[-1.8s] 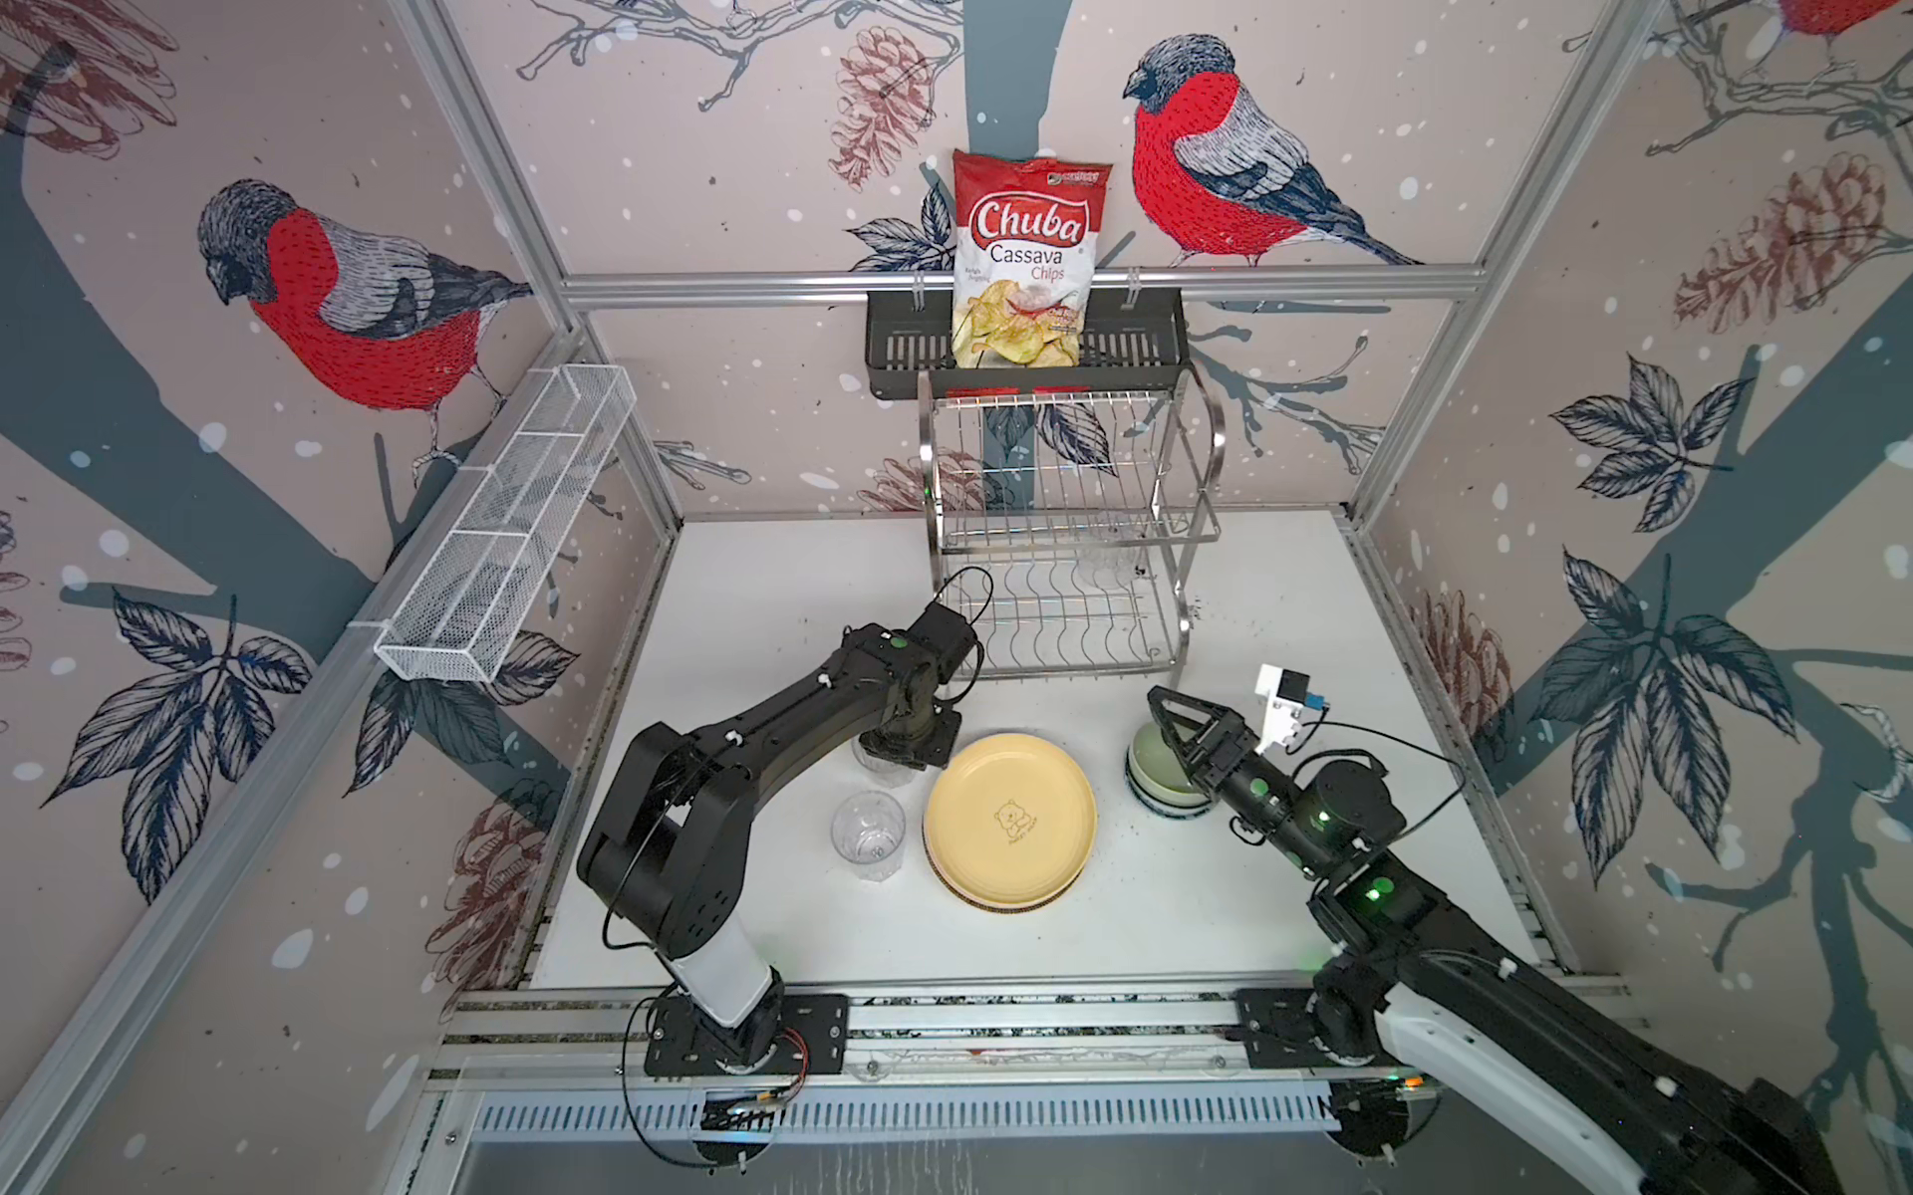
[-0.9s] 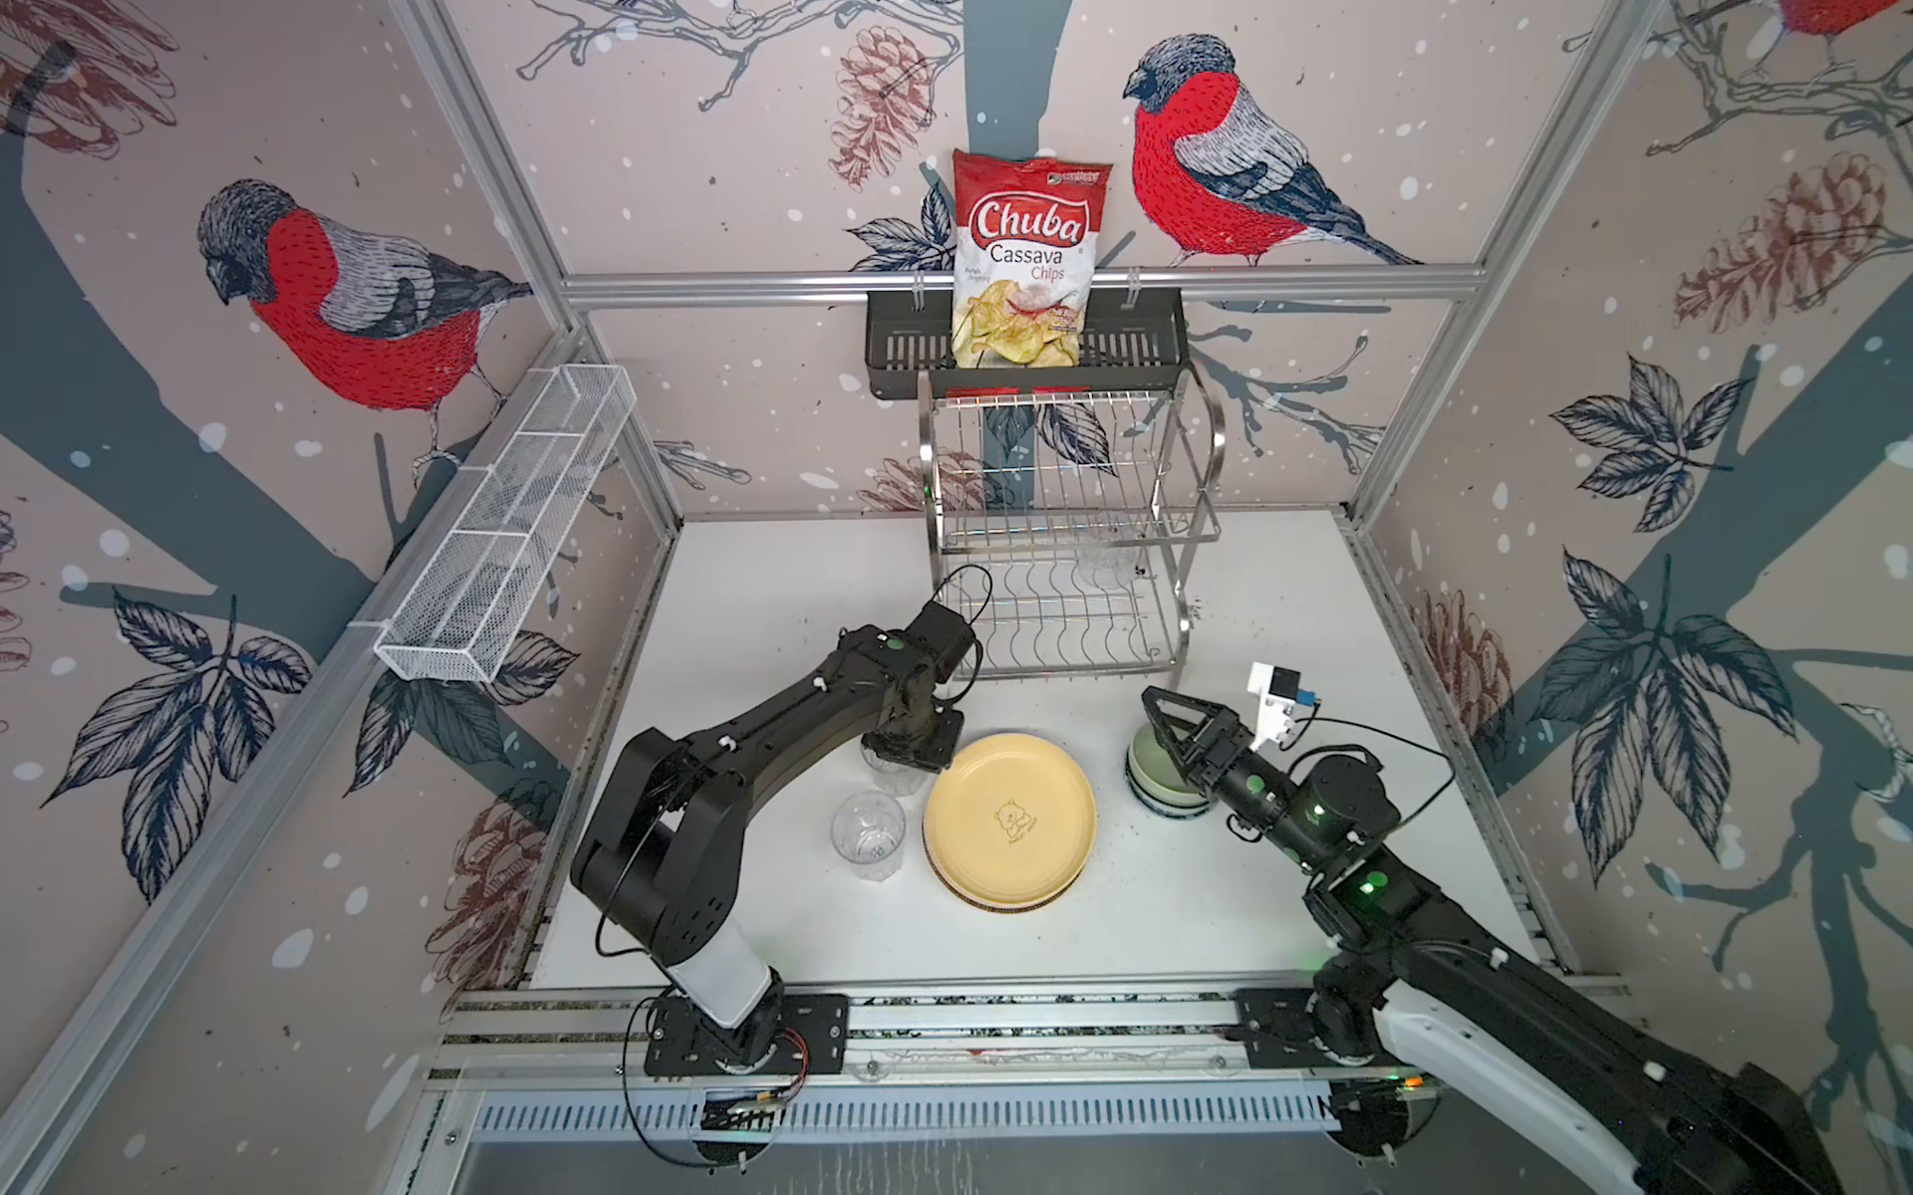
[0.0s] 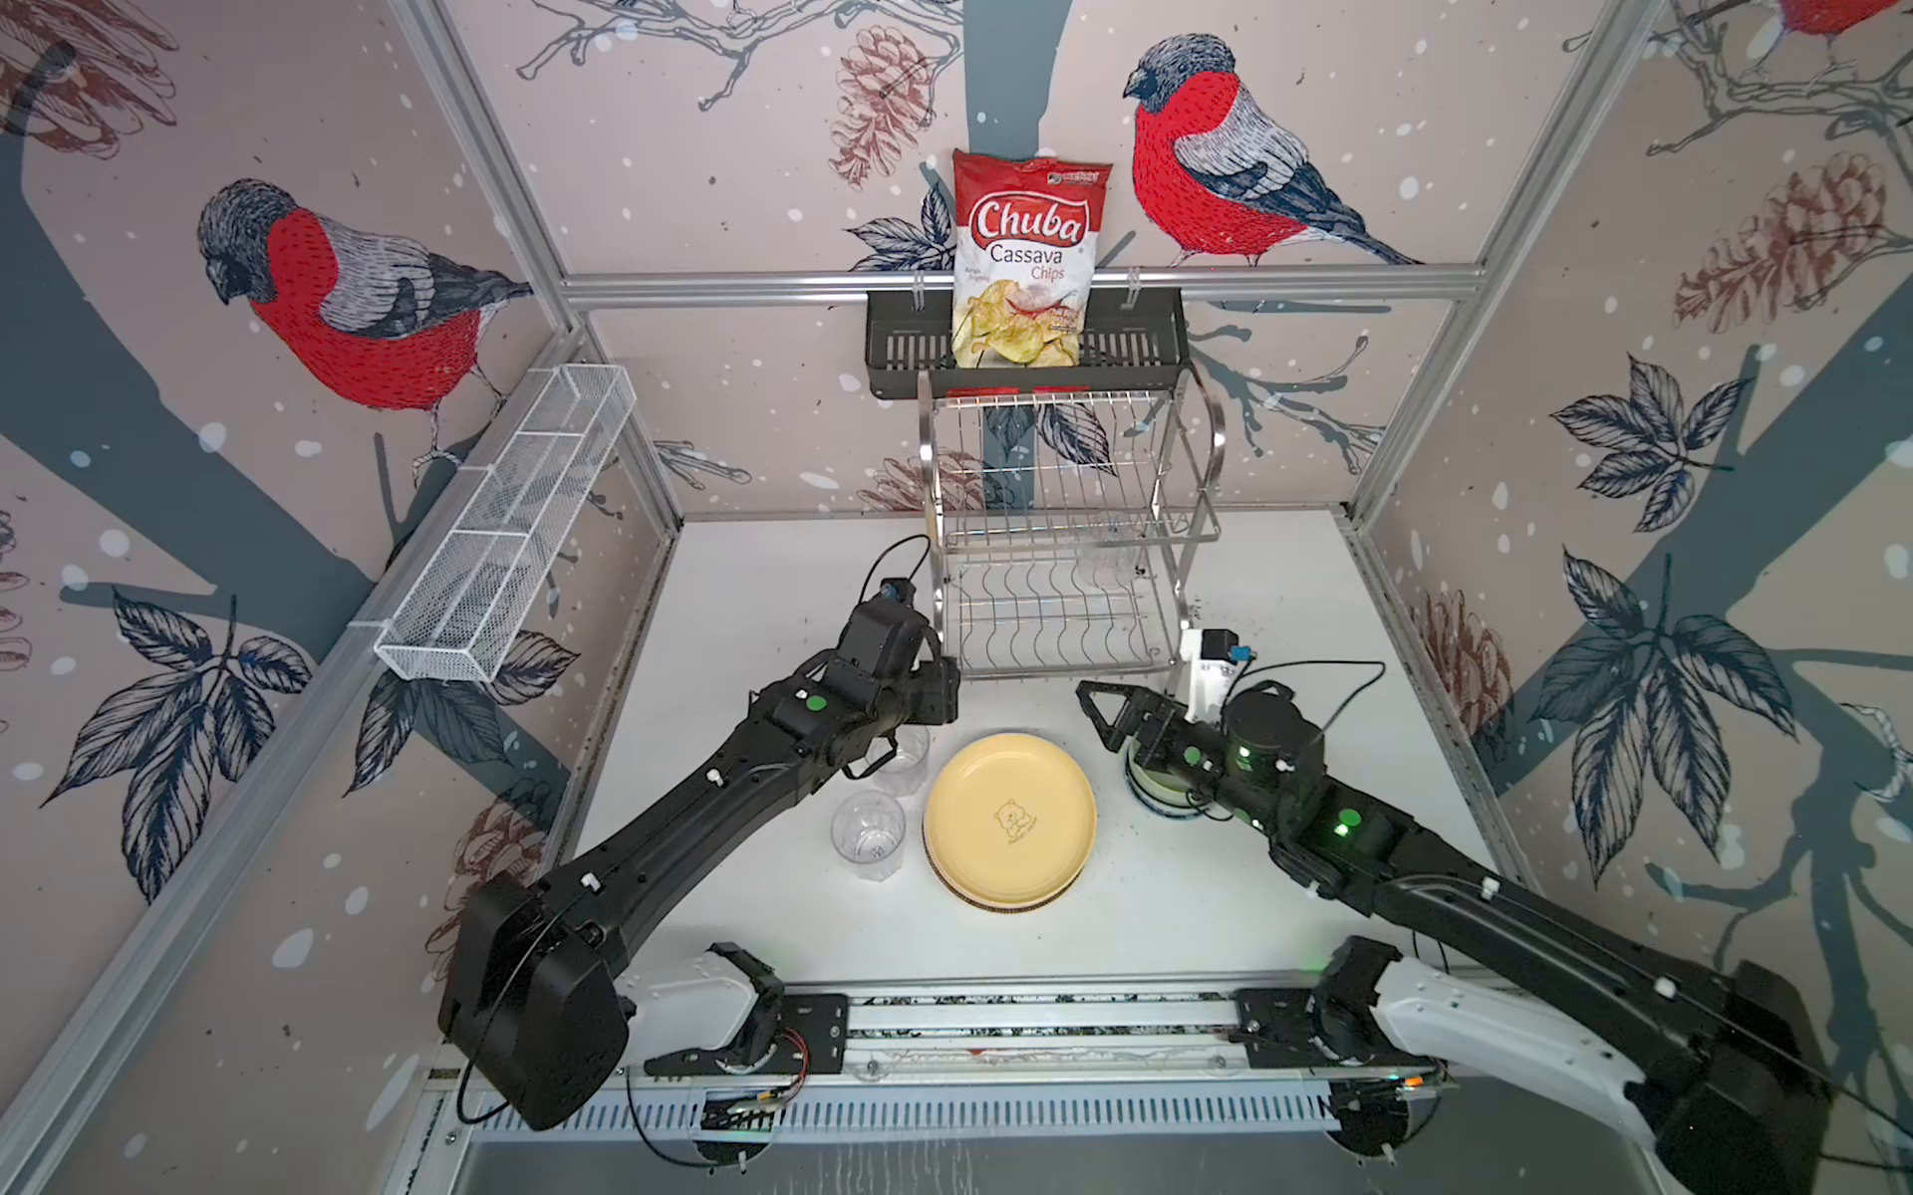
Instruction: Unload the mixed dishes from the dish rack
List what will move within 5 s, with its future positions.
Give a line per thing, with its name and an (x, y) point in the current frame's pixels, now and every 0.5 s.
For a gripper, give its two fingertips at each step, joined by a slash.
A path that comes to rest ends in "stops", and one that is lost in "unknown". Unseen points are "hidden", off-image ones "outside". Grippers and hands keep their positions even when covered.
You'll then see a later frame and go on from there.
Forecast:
robot's left gripper: (906, 675)/(956, 677) (919, 644)/(956, 641) (935, 631)/(945, 630) (935, 629)/(942, 628) (939, 634)/(946, 633) stops
robot's right gripper: (1082, 686)/(1127, 701) (1077, 674)/(1128, 676) (1097, 651)/(1132, 654) (1073, 631)/(1142, 634) (1055, 610)/(1125, 607) (1066, 595)/(1135, 592) (1060, 580)/(1127, 576) (1065, 565)/(1125, 560) (1066, 556)/(1112, 553) (1057, 575)/(1108, 571) (1024, 600)/(1075, 595)

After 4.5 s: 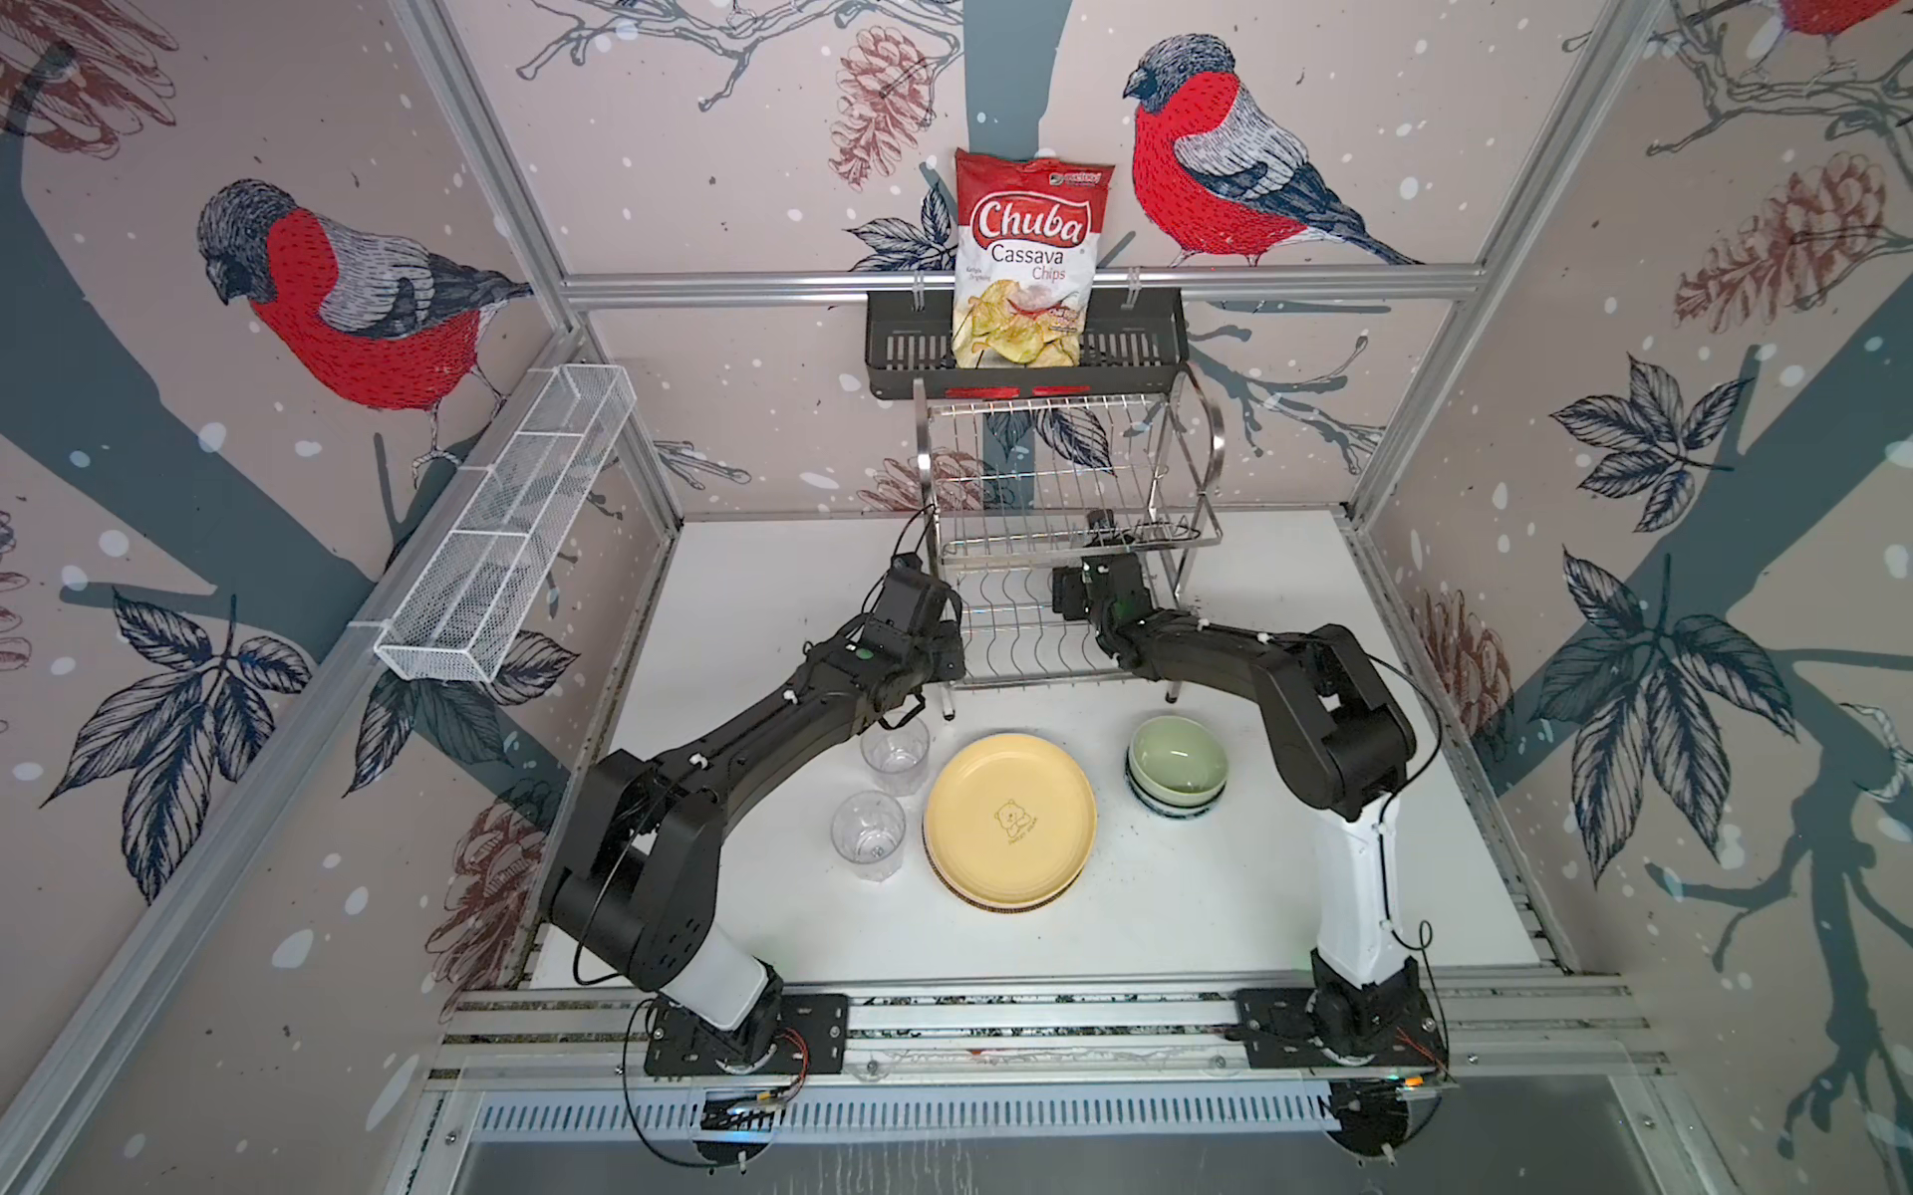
clear plastic cup: (1055, 574) (1031, 586) (1028, 591) (1041, 599) (1059, 605) (1069, 612) (1076, 621) (1075, 640) (1071, 667) (1078, 679) (1083, 685)
robot's left gripper: (939, 648)/(946, 647) (938, 649)/(946, 648) (938, 646)/(946, 645) (938, 647)/(946, 646) (930, 673)/(946, 671) (911, 677)/(950, 672) (954, 690)/(1009, 696) (1008, 703)/(1066, 721) (1037, 706)/(1098, 725) (1082, 699)/(1124, 716) (1112, 703)/(1116, 705)
robot's right gripper: (1058, 572)/(1109, 568) (1026, 599)/(1077, 593) (1018, 607)/(1067, 609) (1024, 613)/(1067, 623) (1035, 615)/(1074, 629) (1042, 630)/(1077, 646) (1047, 634)/(1076, 655) (1060, 647)/(1075, 672) (1076, 657)/(1078, 683) stops

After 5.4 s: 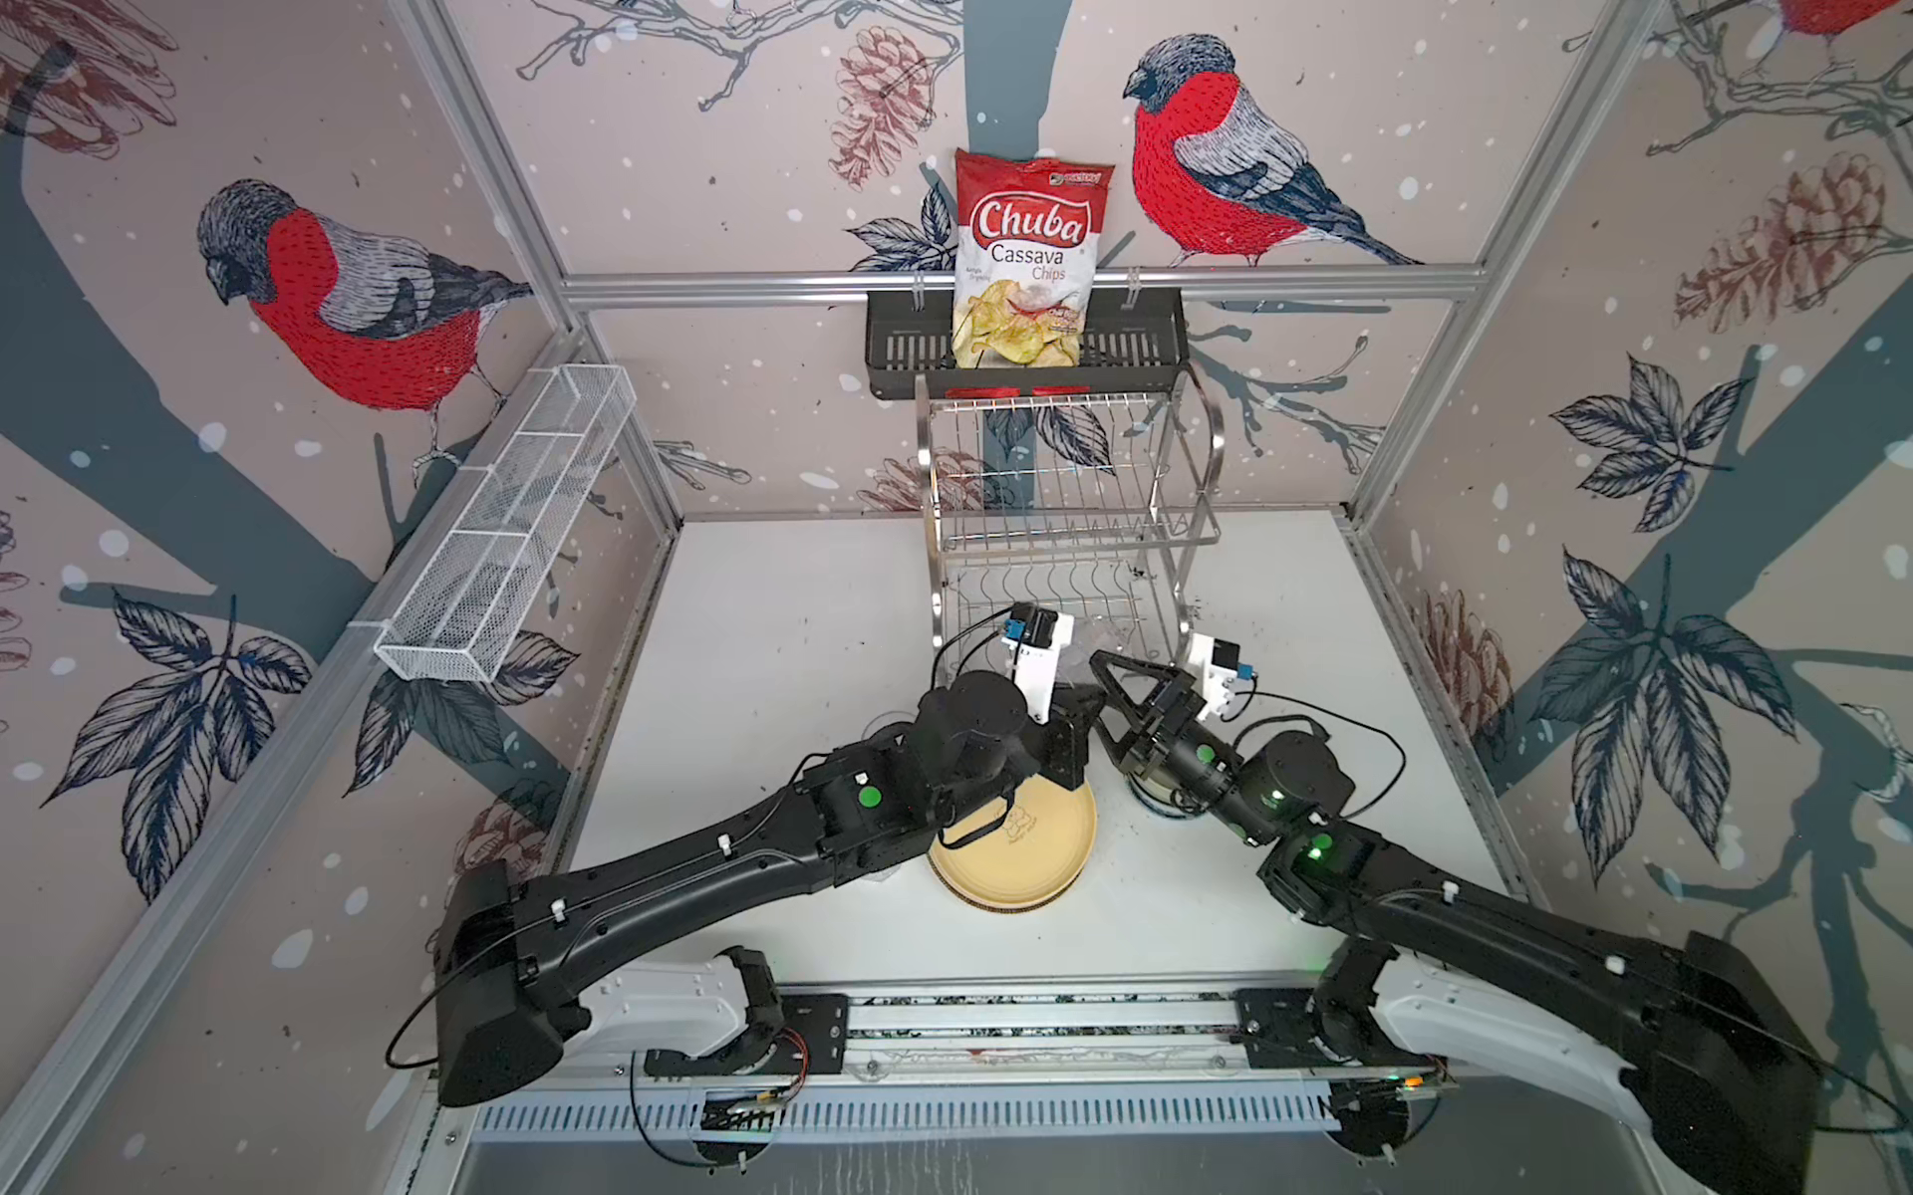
robot's left gripper: (1104, 694)/(1108, 696) (1092, 698)/(1096, 700) (1067, 712)/(1071, 715) (1016, 776)/(1020, 778) (954, 846)/(958, 849) (931, 910)/(935, 914) (938, 944)/(941, 948) stops
robot's right gripper: (1094, 657)/(1082, 692) (1113, 647)/(1105, 682) (1129, 653)/(1124, 690) (1129, 654)/(1126, 692) (1118, 655)/(1118, 695) stops

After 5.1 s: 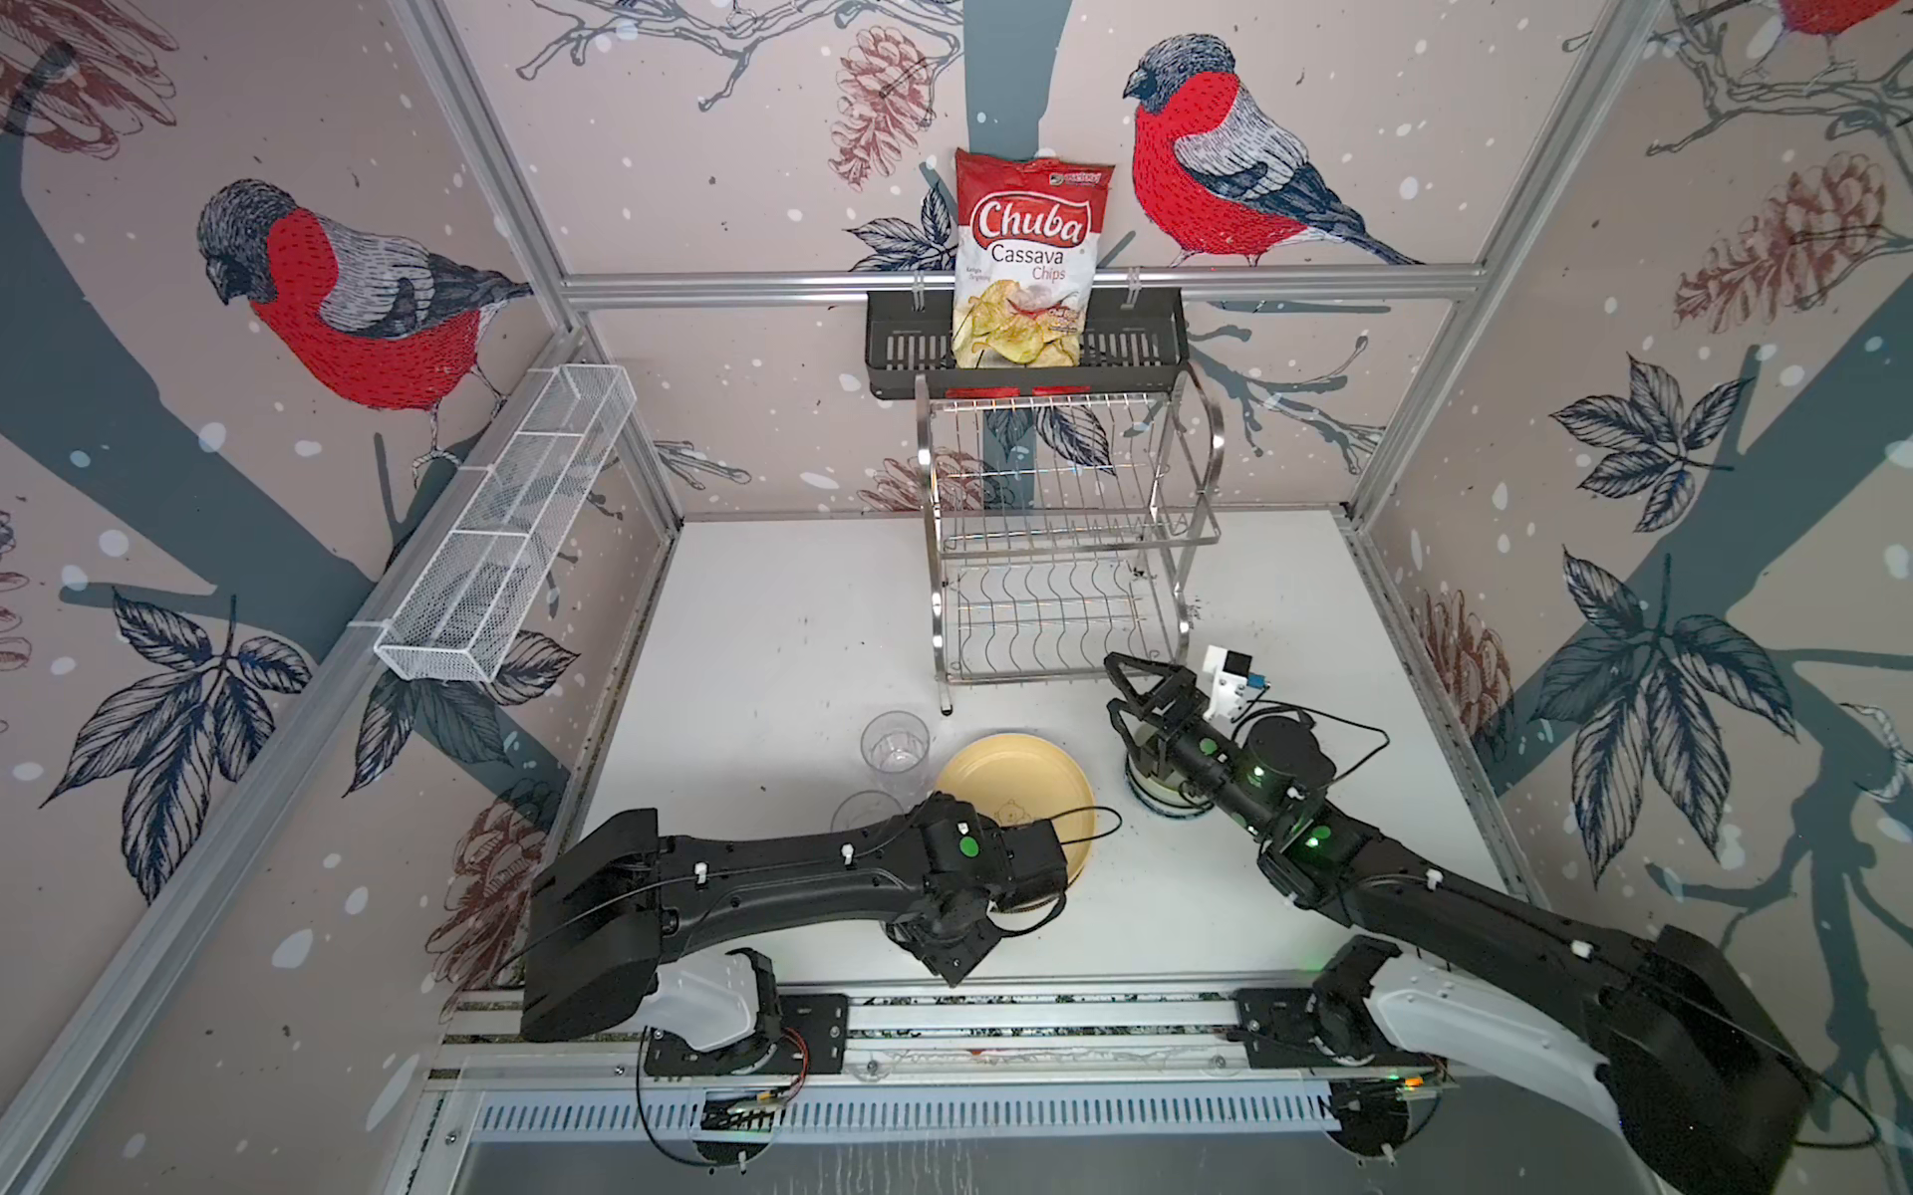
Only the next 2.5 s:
robot's left gripper: (932, 937)/(943, 950) (941, 937)/(944, 940) (941, 931)/(950, 941) (950, 902)/(979, 935) (955, 868)/(994, 903) (863, 688)/(951, 712)
robot's right gripper: (1109, 658)/(1110, 701) (1110, 658)/(1111, 701) (1110, 658)/(1111, 701) (1111, 657)/(1112, 700) (1115, 659)/(1115, 702) (1194, 627)/(1257, 644)

